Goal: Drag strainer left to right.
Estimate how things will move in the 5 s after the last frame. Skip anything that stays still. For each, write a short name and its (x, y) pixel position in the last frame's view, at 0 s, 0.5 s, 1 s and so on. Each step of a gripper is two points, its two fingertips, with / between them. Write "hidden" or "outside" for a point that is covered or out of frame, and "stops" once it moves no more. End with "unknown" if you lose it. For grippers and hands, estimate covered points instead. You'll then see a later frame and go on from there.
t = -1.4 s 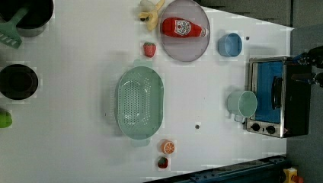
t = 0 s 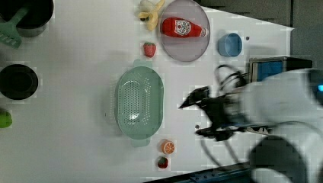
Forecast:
green oval strainer: (140, 103) (140, 103) (140, 103) (140, 103) (147, 100) (160, 99) (180, 98) (190, 98) (201, 98) (211, 98) (217, 98)
black robot gripper: (179, 108)/(195, 132) (142, 101)/(153, 128) (137, 93)/(143, 118) (143, 93)/(147, 116) (151, 89)/(153, 112) (165, 86)/(166, 109) (185, 85)/(186, 106) (195, 85)/(196, 106) (205, 85)/(206, 105) (215, 86)/(217, 105) (221, 92)/(226, 111)

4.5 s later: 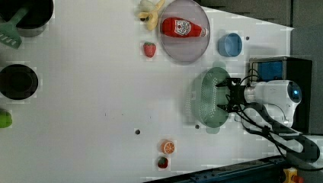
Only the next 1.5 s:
black robot gripper: (215, 85)/(217, 105) (219, 92)/(224, 112) (258, 78)/(270, 99) (306, 85)/(317, 109)

